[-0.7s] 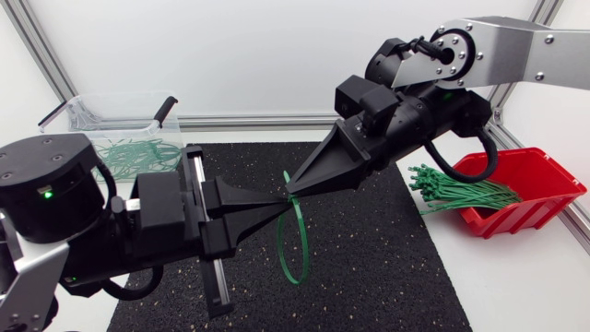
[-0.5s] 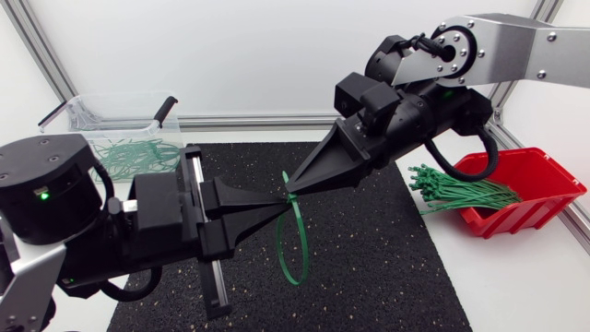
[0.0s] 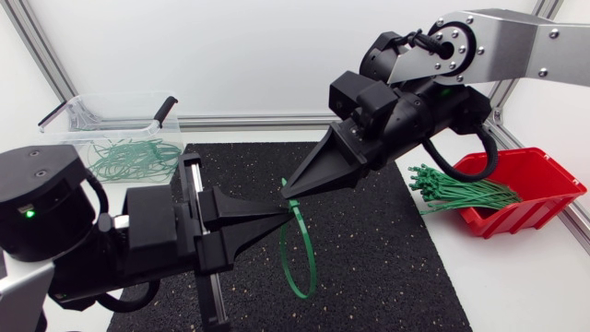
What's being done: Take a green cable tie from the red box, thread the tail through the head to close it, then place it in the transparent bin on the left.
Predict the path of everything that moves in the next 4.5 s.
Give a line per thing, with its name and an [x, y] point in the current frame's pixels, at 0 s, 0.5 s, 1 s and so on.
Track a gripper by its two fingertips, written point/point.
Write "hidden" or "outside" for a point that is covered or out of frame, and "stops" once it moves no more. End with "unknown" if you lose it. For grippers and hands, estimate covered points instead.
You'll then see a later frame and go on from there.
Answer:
green cable tie loop: [298, 246] [267, 212] [227, 170] [148, 99] [104, 92] [112, 163] stops
robot's left gripper: [297, 220]/[297, 220] [306, 227]/[306, 227] [213, 148]/[213, 148] [100, 63]/[100, 63] [95, 82]/[98, 82] [75, 80]/[115, 79] [58, 118]/[109, 117] [59, 160]/[113, 160] [56, 186]/[111, 186] [67, 207]/[121, 208]
robot's right gripper: [279, 195]/[279, 196] [274, 175]/[274, 175] [312, 192]/[333, 191] [335, 184]/[365, 174] [347, 197]/[378, 183] [371, 183]/[404, 169] [439, 173]/[481, 163] [466, 185]/[517, 175] [463, 196]/[517, 190] [461, 201]/[514, 199]

